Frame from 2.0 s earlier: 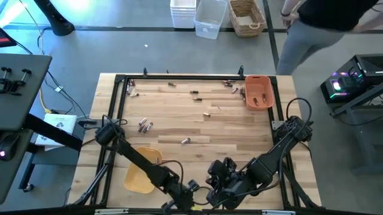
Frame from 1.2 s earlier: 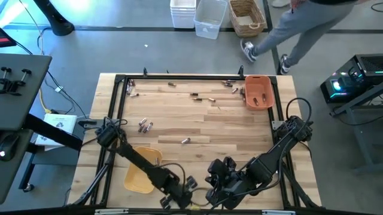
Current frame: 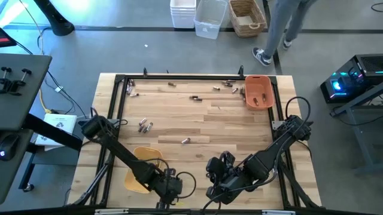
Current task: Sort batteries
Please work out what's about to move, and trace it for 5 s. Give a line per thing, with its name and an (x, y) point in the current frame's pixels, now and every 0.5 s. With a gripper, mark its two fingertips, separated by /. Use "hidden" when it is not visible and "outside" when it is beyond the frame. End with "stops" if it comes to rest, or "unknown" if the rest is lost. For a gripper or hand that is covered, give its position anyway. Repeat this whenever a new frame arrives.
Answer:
robot's left gripper: (175, 191)/(173, 201) (174, 187)/(174, 196) (173, 185)/(174, 194) (175, 184)/(175, 185) (183, 172)/(183, 174) (145, 170)/(145, 171) (141, 168)/(140, 170) (146, 159)/(145, 160) (179, 121)/(180, 122) (201, 91)/(202, 92) (222, 87)/(222, 88)
robot's right gripper: (207, 175)/(207, 175) (208, 172)/(208, 172) (209, 169)/(209, 169) (209, 166)/(209, 166) (209, 159)/(209, 159) (199, 147)/(199, 147) (189, 135)/(189, 135) (189, 133)/(189, 133) (197, 113)/(197, 113) (212, 77)/(212, 77) (234, 70)/(234, 70)

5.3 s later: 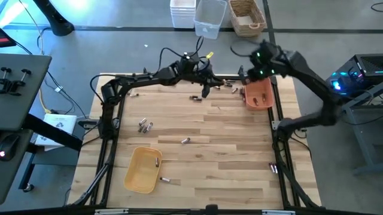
orange plastic bin: (259, 92) (259, 93) (256, 94) (241, 102) stops
slim dark battery: (256, 101) (256, 102) (254, 103) hidden (232, 112) stops
slim dark battery: (264, 97) (264, 98) hidden hidden (235, 110) (232, 110) (238, 109) (241, 108) stops
slim dark battery: (243, 96) hidden hidden (223, 102) (211, 101) (202, 99) stops
robot's left gripper: (223, 82)/(223, 83) (225, 85)/(225, 86) (226, 88)/(226, 89) (222, 79)/(222, 80) (231, 84)/(231, 84) (236, 94)/(236, 94) (232, 84)/(232, 84) (192, 107)/(192, 110) (156, 123)/(159, 127) (151, 120)/(157, 125) (150, 122)/(155, 127)
robot's right gripper: (247, 78)/(247, 78) (252, 99)/(252, 99) (244, 101)/(244, 101) (229, 108)/(229, 108) (242, 83)/(242, 83) (247, 73)/(247, 73) (246, 72)/(246, 72) (231, 75)/(233, 74) (220, 87)/(223, 85) stops

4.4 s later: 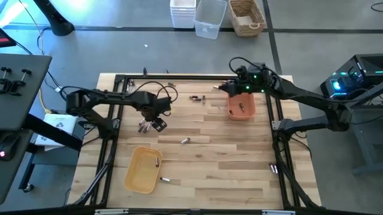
thick silver battery: (150, 126) hidden hidden hidden hidden (148, 167) hidden hidden hidden hidden (144, 156)
robot's left gripper: (152, 120)/(157, 125) (149, 123)/(154, 127) (150, 126)/(152, 128) (161, 120)/(162, 121) (146, 156)/(146, 157) (141, 159)/(141, 167) (168, 153)/(162, 161) (176, 173)/(171, 180) (170, 176)/(166, 184) (168, 177)/(167, 181) (174, 165)/(173, 166)
robot's right gripper: (219, 87)/(222, 86) (218, 87)/(221, 86) (218, 88)/(221, 86) (217, 89)/(220, 87) (217, 90)/(220, 87) (217, 92)/(219, 89) (217, 100)/(218, 98) (221, 116)/(221, 113) stops

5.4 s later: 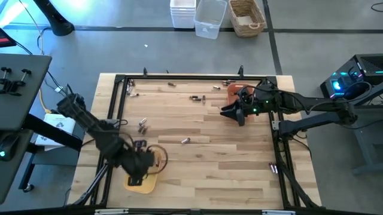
thick silver battery: (186, 141) (186, 141) (186, 141) hidden hidden hidden hidden hidden hidden (143, 186) (143, 186)
robot's left gripper: (147, 166)/(147, 167) (145, 167)/(144, 175) (181, 136)/(180, 145) (189, 134)/(190, 142) (184, 141)/(184, 142) (169, 129)/(169, 130) (140, 166)/(140, 167) (139, 168)/(139, 175) (152, 137)/(153, 144) (154, 132)/(155, 139) (154, 130)/(156, 136)
robot's right gripper: (220, 113)/(221, 109) (220, 112)/(221, 108) (220, 104)/(223, 101) (221, 101)/(224, 98) (222, 103)/(224, 99) (222, 102)/(225, 98) (222, 102)/(225, 98) (222, 109)/(225, 106) (264, 156)/(264, 156) (278, 168)/(278, 168) (275, 172)/(275, 172)

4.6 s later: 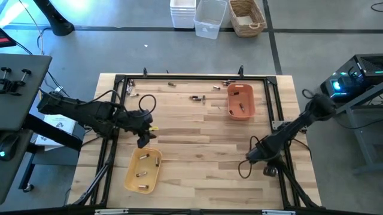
orange plastic bin: (241, 102) (241, 102) (241, 102) (241, 102) (241, 102) (241, 102) (241, 102) (237, 94) (235, 91) stops
slim dark battery: (231, 112) (231, 112) (231, 112) (231, 112) (231, 112) (231, 112) (231, 112) (231, 106) hidden (230, 97) (230, 99)
slim dark battery: (242, 107) (242, 107) (242, 107) (242, 107) (242, 107) (242, 107) (242, 107) hidden hidden (236, 97) (236, 97)
slim dark battery: (235, 93) (235, 93) (235, 93) (235, 93) (235, 93) (235, 93) (235, 93) (230, 89) (226, 87) stops
slim dark battery: (226, 84) (226, 84) (226, 84) (226, 84) (226, 84) (226, 84) (226, 84) (220, 84) (215, 84) (211, 83) (211, 83)
thick silver battery: hidden hidden hidden (193, 119) (178, 109) (161, 97) (147, 88) (138, 83) stops
thick silver battery: hidden hidden (271, 156) hidden hidden (260, 137) hidden hidden hidden (254, 121) (256, 128)
robot's right gripper: (279, 169)/(279, 169) (269, 171)/(269, 171) (251, 152)/(251, 152) (276, 152)/(276, 152) (270, 155)/(270, 155) (245, 138)/(245, 138) (264, 128)/(264, 128) (258, 110)/(258, 110) (257, 107)/(257, 107) (251, 119)/(251, 119) (247, 121)/(247, 121)

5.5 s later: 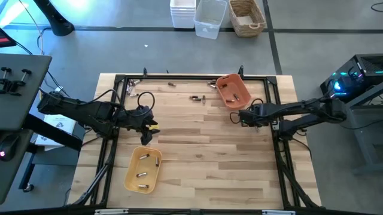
thick silver battery: (257, 128) (253, 133) (250, 136) hidden hidden hidden hidden hidden hidden hidden hidden
robot's left gripper: (157, 124)/(160, 131) (158, 124)/(160, 130) (157, 127)/(159, 133) (157, 128)/(159, 134) (157, 128)/(159, 134) (158, 126)/(160, 132) (158, 124)/(161, 130) (159, 123)/(162, 128) (159, 125)/(162, 130) (160, 119)/(160, 123) (137, 111)/(132, 116)
robot's right gripper: (253, 123)/(259, 123) (250, 130)/(255, 129) (249, 129)/(250, 128) (245, 137)/(251, 138) (249, 144)/(255, 147) (251, 147)/(259, 146) (254, 149)/(253, 142) (252, 152)/(251, 145) (251, 147)/(251, 146) (232, 143)/(232, 142) (181, 152)/(182, 152)

